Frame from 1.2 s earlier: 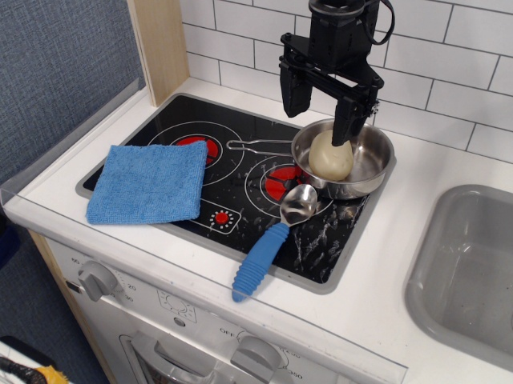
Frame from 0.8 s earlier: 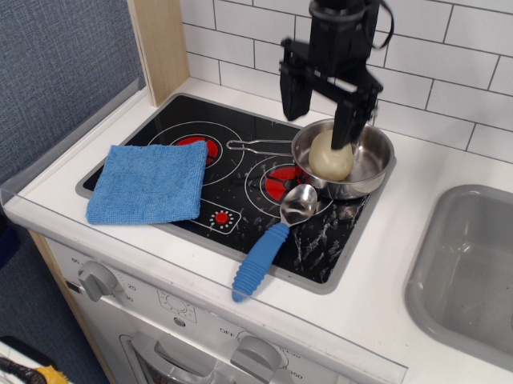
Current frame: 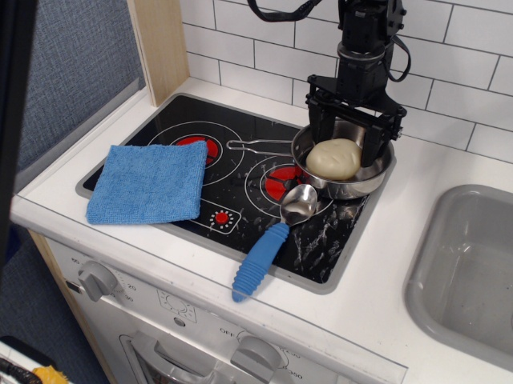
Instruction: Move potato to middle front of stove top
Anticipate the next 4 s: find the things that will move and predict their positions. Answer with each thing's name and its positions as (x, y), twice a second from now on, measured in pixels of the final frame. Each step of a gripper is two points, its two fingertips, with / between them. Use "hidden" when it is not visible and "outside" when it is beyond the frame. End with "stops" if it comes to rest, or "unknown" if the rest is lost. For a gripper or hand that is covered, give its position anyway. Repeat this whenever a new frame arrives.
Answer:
cream toy potato: (334, 159) (333, 160) (326, 142) (294, 116) (242, 161) (231, 185) (229, 198) (229, 209) (229, 216)
black robot gripper: (321, 147)/(368, 166) (321, 154)/(364, 175) (315, 136)/(359, 156) (284, 108)/(329, 131) (233, 152)/(279, 177) (222, 176)/(267, 202) (218, 175)/(266, 201) (217, 168)/(268, 194) (216, 163)/(269, 190)

